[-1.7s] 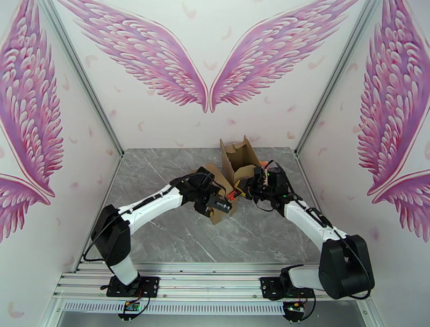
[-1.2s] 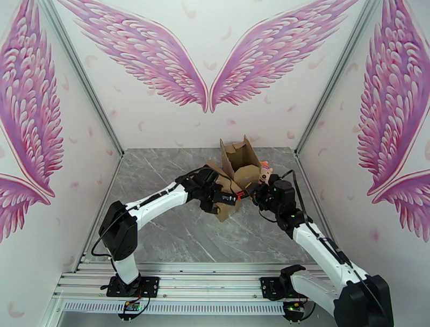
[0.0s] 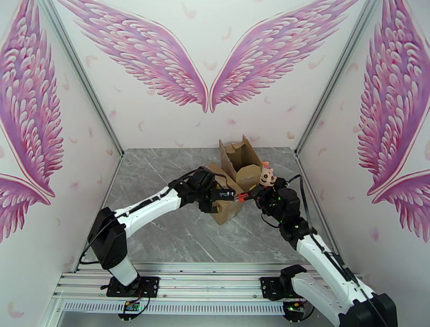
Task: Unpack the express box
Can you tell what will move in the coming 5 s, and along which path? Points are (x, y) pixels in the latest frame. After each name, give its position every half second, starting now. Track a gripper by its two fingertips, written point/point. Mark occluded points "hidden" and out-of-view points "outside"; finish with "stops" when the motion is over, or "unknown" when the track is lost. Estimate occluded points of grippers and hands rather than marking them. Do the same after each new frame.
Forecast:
taped cardboard box: (220, 194) (218, 193) (213, 192) (208, 190) (206, 186) (206, 186) (206, 187) (204, 190) (202, 193) stops
red utility knife: (249, 195) (246, 193) (243, 190) (239, 188) (240, 187) (236, 188) (232, 189) (232, 188) (231, 188) (232, 187) (236, 185)
left gripper: (219, 188)/(219, 210) (221, 189)/(219, 212) (224, 186)/(222, 211) (223, 181)/(223, 205) (203, 166)/(212, 181) (193, 165)/(205, 171) (187, 168)/(199, 170) (182, 174)/(195, 175) (178, 179)/(191, 180) (176, 183)/(188, 183) (174, 184)/(187, 185)
right gripper: (248, 192)/(251, 196) (245, 189)/(249, 194) (240, 186)/(244, 192) (235, 184)/(240, 190) (238, 183)/(243, 189) (234, 185)/(239, 190) (230, 186)/(235, 190) (230, 185)/(235, 189) (229, 185)/(234, 189) (230, 183)/(235, 188) (233, 181)/(238, 186)

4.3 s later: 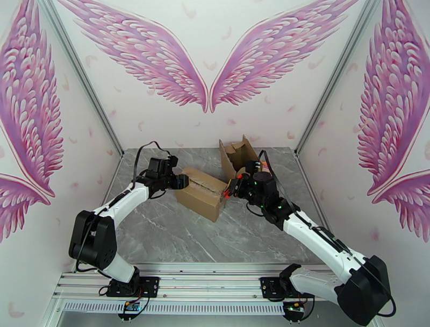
taped cardboard box: (201, 194) (199, 193) (198, 193) (196, 194) (192, 192) (188, 190) (189, 193) (191, 196) stops
red utility knife: (231, 188) (234, 186) (236, 186) (233, 197) (224, 201) (214, 184) (203, 168) (203, 156) (228, 170) (239, 182) (235, 181)
left gripper: (176, 182)/(189, 183) (175, 183)/(187, 184) (173, 183)/(186, 184) (170, 177)/(184, 177) (175, 173)/(188, 174) (174, 181)/(188, 182) (178, 198)/(192, 198) (177, 192)/(191, 198) (168, 183)/(181, 187) (165, 184)/(178, 185) (165, 186)/(178, 186)
right gripper: (229, 184)/(234, 188) (232, 182)/(237, 187) (234, 182)/(238, 187) (229, 193)/(235, 197) (221, 197)/(226, 199) (211, 182)/(216, 183) (200, 166)/(205, 167) (200, 154)/(206, 156) (225, 168)/(230, 171) (236, 179)/(241, 183) (233, 178)/(237, 183)

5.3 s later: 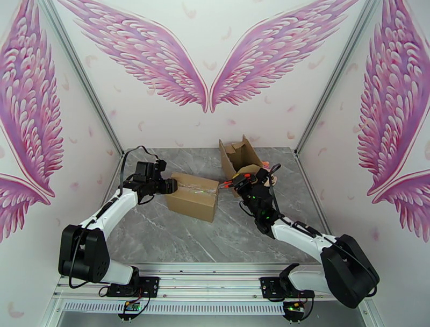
red utility knife: (234, 182) (233, 182) (234, 182) (232, 183) (230, 185) (228, 184) (227, 182) (225, 180) stops
left gripper: (165, 186)/(178, 186) (165, 186)/(178, 186) (165, 186)/(178, 187) (166, 183)/(180, 189) (167, 175)/(185, 192) (166, 176)/(185, 194) (164, 182)/(180, 195) (162, 188)/(176, 195) (176, 188)/(185, 206) (190, 188)/(194, 217) (194, 184)/(196, 209)
right gripper: (232, 178)/(237, 183) (232, 178)/(236, 183) (233, 178)/(236, 183) (231, 179)/(234, 184) (229, 181)/(232, 186) (227, 180)/(230, 186) (226, 178)/(229, 184) (225, 176)/(228, 182) stops

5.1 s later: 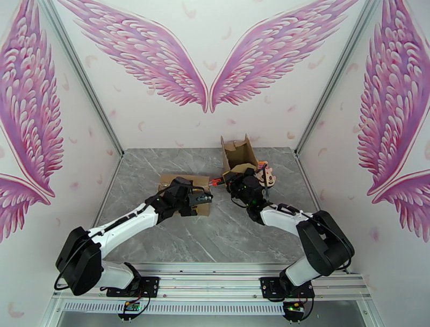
taped cardboard box: (184, 195) (185, 194) (187, 194) (187, 194) (188, 194) (188, 194) (188, 194) (188, 194) (189, 194) (183, 190) (178, 186)
red utility knife: (223, 180) (223, 179) (224, 179) (224, 179) (224, 180) (224, 181) (224, 182) (224, 182) (224, 182) (225, 187) (226, 192)
left gripper: (194, 184)/(197, 208) (192, 184)/(198, 206) (191, 184)/(199, 207) (191, 183)/(199, 207) (192, 183)/(199, 207) (196, 184)/(201, 209) (202, 184)/(204, 212) (202, 184)/(204, 212) (202, 183)/(206, 211) (197, 179)/(203, 202) (192, 175)/(201, 194)
right gripper: (222, 176)/(226, 181) (222, 176)/(226, 180) (222, 175)/(226, 180) (222, 175)/(226, 180) (222, 176)/(226, 181) (221, 177)/(226, 182) (221, 178)/(226, 183) (220, 178)/(226, 183) (220, 178)/(226, 183) (222, 182)/(227, 188) (224, 187)/(229, 193)

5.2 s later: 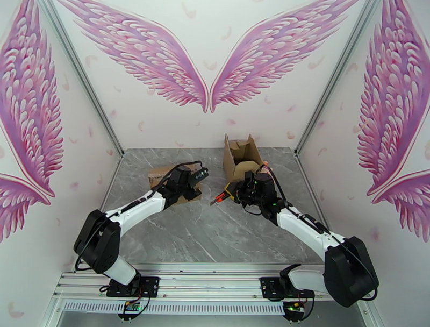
taped cardboard box: (175, 184) (175, 184) (175, 184) (175, 184) (173, 182) (173, 182) (173, 182) (174, 182) (175, 182) (178, 189) (183, 197)
red utility knife: (226, 194) (221, 180) (216, 167) (210, 161) (210, 162) (219, 186) (226, 206) (227, 209) (228, 212) stops
left gripper: (190, 174)/(200, 190) (181, 171)/(193, 189) (173, 169)/(185, 188) (169, 167)/(181, 184) (163, 163)/(175, 178) (163, 159)/(174, 173) (163, 157)/(174, 169) (160, 161)/(172, 168) (156, 165)/(169, 167) (158, 173)/(171, 173) (163, 185)/(177, 185)
right gripper: (225, 189)/(230, 195) (220, 177)/(224, 182) (214, 164)/(218, 169) (207, 157)/(212, 162) (208, 159)/(213, 163) (217, 183)/(222, 187) (224, 202)/(229, 206) (223, 203)/(231, 208) (221, 204)/(233, 209) (207, 203)/(217, 206) (198, 198)/(204, 199)

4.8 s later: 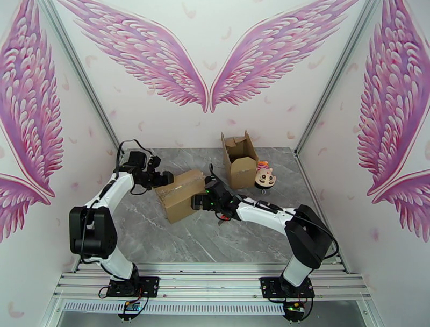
left gripper: (160, 180)/(173, 180) (168, 192)/(181, 192) (166, 191)/(179, 191) stops
right gripper: (194, 201)/(201, 203) (203, 193)/(210, 194) (195, 195)/(201, 197) (187, 197)/(192, 199) (184, 200)/(188, 202) (182, 201)/(186, 203) (183, 200)/(187, 202) (183, 198)/(187, 201) (186, 196)/(190, 198) (188, 194)/(192, 196) (190, 191)/(194, 193)

